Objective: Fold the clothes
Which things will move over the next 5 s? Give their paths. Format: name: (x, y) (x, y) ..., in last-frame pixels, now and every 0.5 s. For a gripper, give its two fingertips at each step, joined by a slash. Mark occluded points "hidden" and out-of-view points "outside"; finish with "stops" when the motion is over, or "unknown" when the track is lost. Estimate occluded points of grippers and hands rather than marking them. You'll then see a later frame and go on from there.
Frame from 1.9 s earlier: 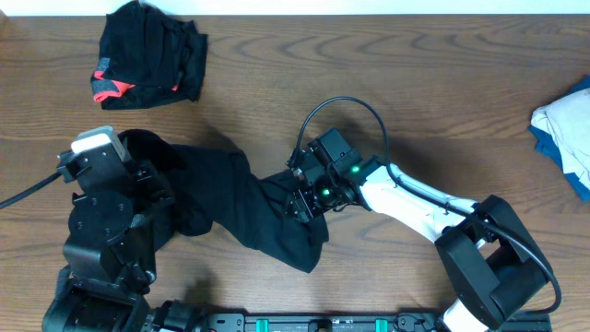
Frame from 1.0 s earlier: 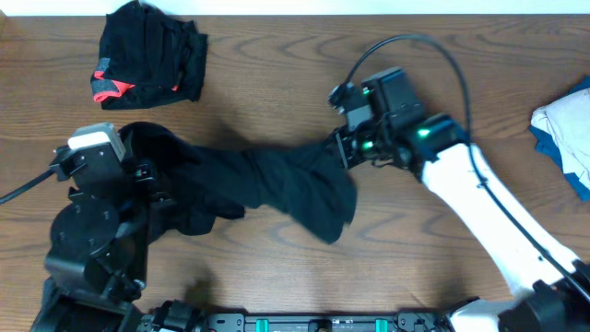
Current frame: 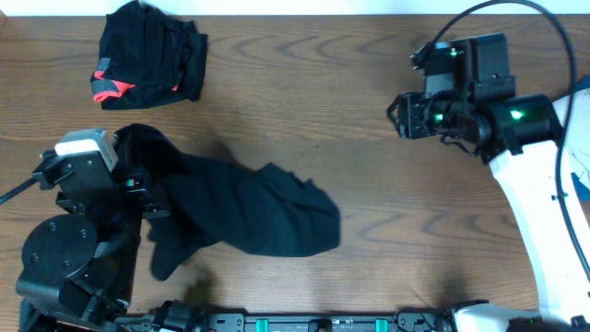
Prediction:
black T-shirt: (224, 203) (222, 204) (220, 204) (219, 205) (219, 205) (219, 205) (219, 205) (217, 189) (235, 170) (254, 162) (260, 165)
robot's left gripper: (130, 133)/(131, 133) (128, 132)/(129, 132) (123, 137)/(124, 136) (123, 138)/(124, 138) (123, 138)/(124, 138) (123, 138)/(124, 138) (123, 138)/(124, 138) (121, 133)/(123, 132) (106, 129)/(108, 128) (84, 129)/(86, 128) (107, 132)/(109, 132)
robot's right gripper: (385, 114)/(408, 110) (314, 181)/(336, 164) (326, 225)/(350, 221) (320, 246)/(341, 245) (312, 241)/(331, 241) (314, 244)/(319, 244) (314, 235)/(314, 235) (344, 155)/(344, 155) (417, 104)/(417, 104) (488, 76)/(488, 76) (473, 77)/(473, 77)

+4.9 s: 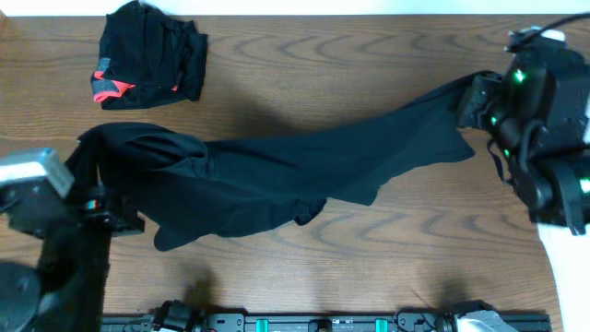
black T-shirt: (258, 166) (267, 162) stops
robot's left gripper: (97, 135)/(98, 135) (147, 113)/(149, 113) (181, 101)/(182, 101) stops
robot's right gripper: (484, 77)/(484, 77) (439, 77)/(439, 77) (394, 99)/(441, 102) (351, 160)/(386, 160) (342, 181)/(369, 184) (329, 178)/(355, 182) (329, 181)/(355, 188) (328, 178)/(352, 185) (325, 177)/(349, 183) (322, 184)/(332, 186) (333, 182)/(333, 182)

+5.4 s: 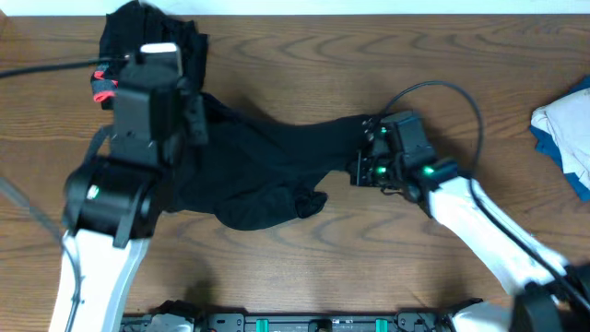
black T-shirt: (269, 162) (255, 164) (281, 166) (308, 167) (290, 174) (290, 164) (341, 148) (330, 135) (329, 138) (327, 141) (326, 142)
robot's left gripper: (173, 95)/(174, 95) (136, 102)/(137, 102) (136, 101)/(138, 100) (139, 113)/(140, 113) (85, 123)/(86, 123) (86, 88)/(87, 88) (152, 37)/(154, 36) (212, 20)/(213, 19) (247, 26)/(248, 26) (225, 38)/(269, 38) (215, 101)/(264, 103)
robot's right gripper: (349, 165)/(349, 165) (392, 171)/(392, 171) (463, 142)/(463, 142) (526, 109)/(526, 109) (557, 77)/(557, 77) outside (569, 56)/(569, 56) (503, 28)/(503, 28) (448, 22)/(460, 25) (428, 43)/(478, 50) (433, 106)/(488, 110)

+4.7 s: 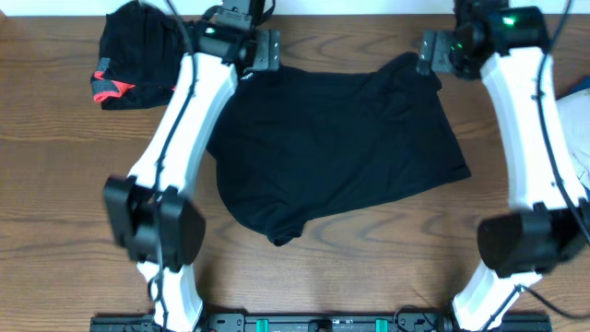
robot's left gripper: (213, 48)/(261, 51) (220, 123)/(268, 124) (234, 168)/(280, 170) (234, 196)/(279, 190) (237, 230)/(276, 208) (256, 248)/(290, 224) (262, 246)/(292, 222) (267, 240)/(286, 225) (269, 237)/(283, 227) (266, 245)/(281, 234) (265, 244)/(284, 231)
robot's right gripper: (431, 64)/(484, 69) (429, 115)/(483, 119) (446, 135)/(494, 147) (447, 144)/(492, 159) (449, 136)/(492, 153) (448, 135)/(490, 153) (448, 135)/(490, 152) (448, 135)/(490, 152) (448, 136)/(491, 154) (457, 138)/(499, 158) (457, 138)/(499, 158)

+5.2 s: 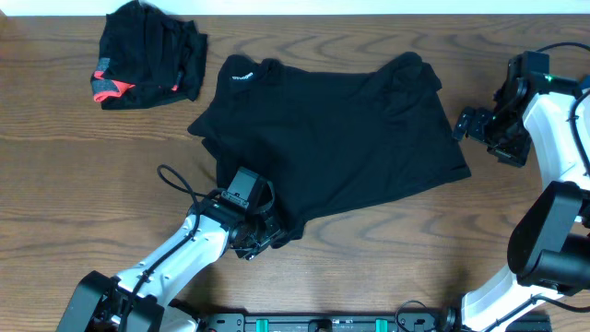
black T-shirt: (326, 142) (326, 142) (326, 142) (326, 142) (326, 142) (327, 142) (327, 144) (326, 145) (326, 156) (327, 172) (327, 166)
robot's left gripper: (265, 245)/(284, 231) (265, 244)/(284, 231) (265, 244)/(284, 231) (265, 244)/(285, 230) (265, 244)/(285, 230) (265, 244)/(285, 230) (270, 247)/(277, 242) (272, 248)/(273, 247) (266, 259)/(267, 259) (255, 279)/(256, 279) (252, 263)/(253, 263)
robot's right gripper: (457, 138)/(498, 158) (451, 145)/(492, 165) (449, 152)/(489, 173) (442, 165)/(477, 187) (451, 161)/(480, 180) (455, 165)/(474, 178) (461, 172)/(465, 175) (463, 174)/(463, 174) (472, 178)/(472, 178) (481, 194)/(481, 194) (483, 193)/(483, 193)

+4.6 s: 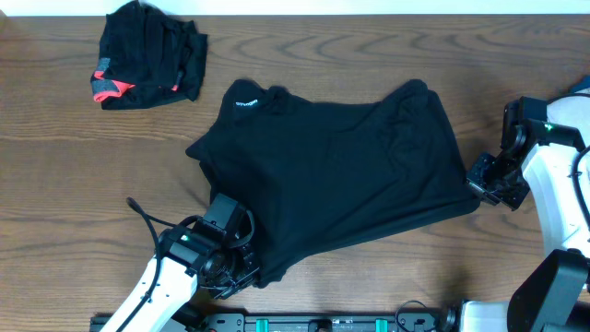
black T-shirt: (327, 175) (327, 164) (327, 156) (326, 153) stops
robot's left gripper: (255, 279)/(255, 279) (251, 255)/(252, 255) (247, 208)/(248, 207) (240, 185)/(241, 185) (241, 190)/(242, 189) (233, 189)/(243, 186) (224, 189)/(249, 182) (220, 163)/(254, 158) (222, 101)/(256, 97) (226, 101)/(254, 95) (230, 109)/(256, 102)
robot's right gripper: (481, 195)/(481, 195) (483, 191)/(483, 191) (483, 185)/(483, 185) (475, 198)/(475, 198) (471, 171)/(471, 171) (455, 131)/(462, 137) (451, 130)/(476, 147) (426, 102)/(463, 117) (427, 64)/(469, 76) (412, 55)/(449, 68) (401, 67)/(435, 79)

